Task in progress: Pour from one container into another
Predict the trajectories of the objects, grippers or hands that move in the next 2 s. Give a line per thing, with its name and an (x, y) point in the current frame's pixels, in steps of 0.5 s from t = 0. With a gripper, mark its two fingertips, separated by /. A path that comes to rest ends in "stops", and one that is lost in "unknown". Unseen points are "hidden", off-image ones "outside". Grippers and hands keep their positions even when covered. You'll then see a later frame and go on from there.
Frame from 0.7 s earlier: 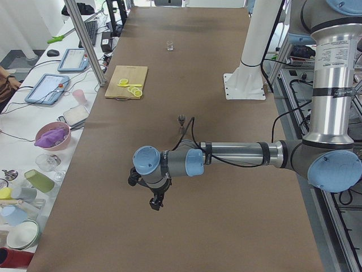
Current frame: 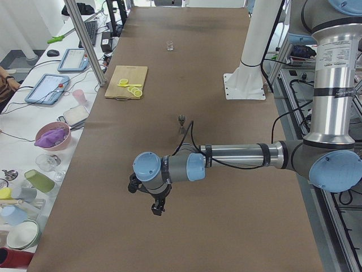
robot's left gripper: (162, 210)/(169, 189) (163, 214)/(169, 193) (165, 217)/(170, 195) (170, 220)/(175, 198) (171, 220)/(176, 198)

